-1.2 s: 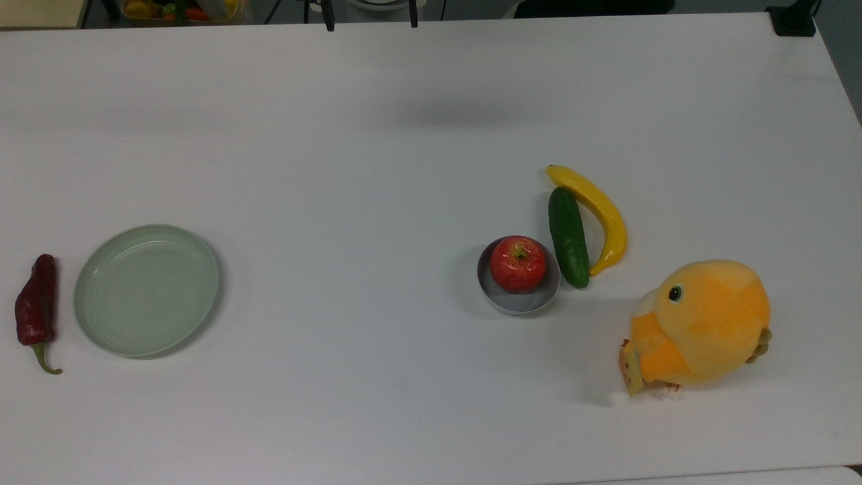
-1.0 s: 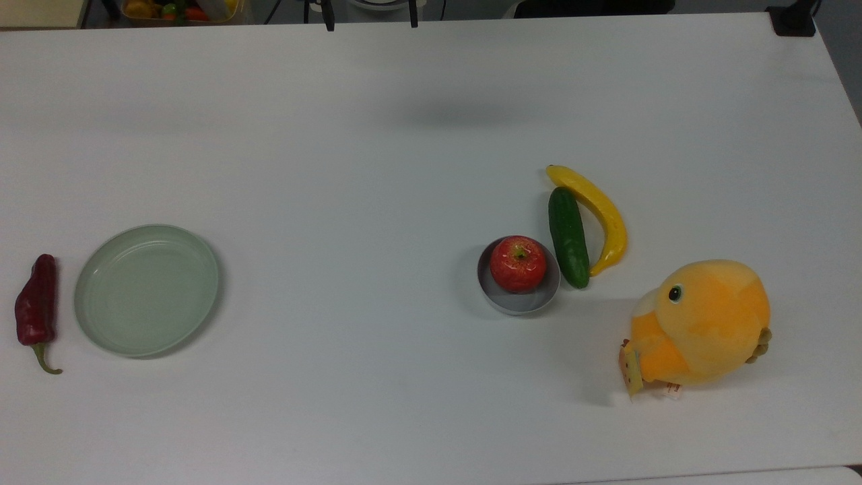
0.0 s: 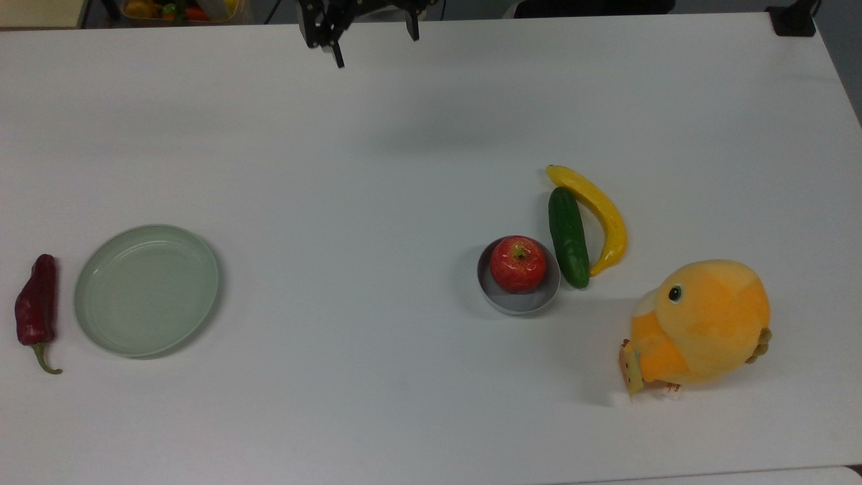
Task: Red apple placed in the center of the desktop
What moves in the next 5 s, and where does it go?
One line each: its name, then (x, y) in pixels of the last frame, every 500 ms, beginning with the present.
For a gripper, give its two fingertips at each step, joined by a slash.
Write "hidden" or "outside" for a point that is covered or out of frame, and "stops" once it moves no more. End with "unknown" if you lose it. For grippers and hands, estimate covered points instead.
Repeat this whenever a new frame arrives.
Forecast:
red apple: (517, 264) (517, 264) (517, 264) (517, 264) (518, 264) (520, 267) (523, 271) (515, 251) (463, 165) (383, 113) (314, 103)
gripper: (344, 63)/(412, 40) (406, 130)/(468, 101) (442, 193)/(496, 163) (473, 239)/(520, 207) (490, 270)/(535, 240) (503, 278)/(539, 255) (505, 278)/(537, 258) (506, 262)/(541, 243) (450, 164)/(493, 150) (351, 88)/(399, 80) (288, 96)/(332, 93)

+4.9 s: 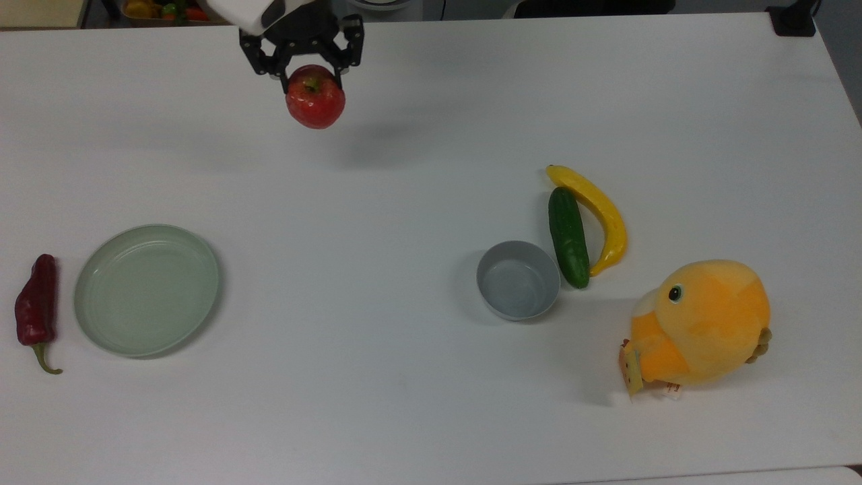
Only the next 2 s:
red apple: (315, 97) (312, 125) (311, 142) stops
gripper: (293, 93)/(338, 89) (293, 125)/(334, 122) (293, 147)/(331, 145) (283, 143)/(339, 142) (284, 85)/(352, 92)

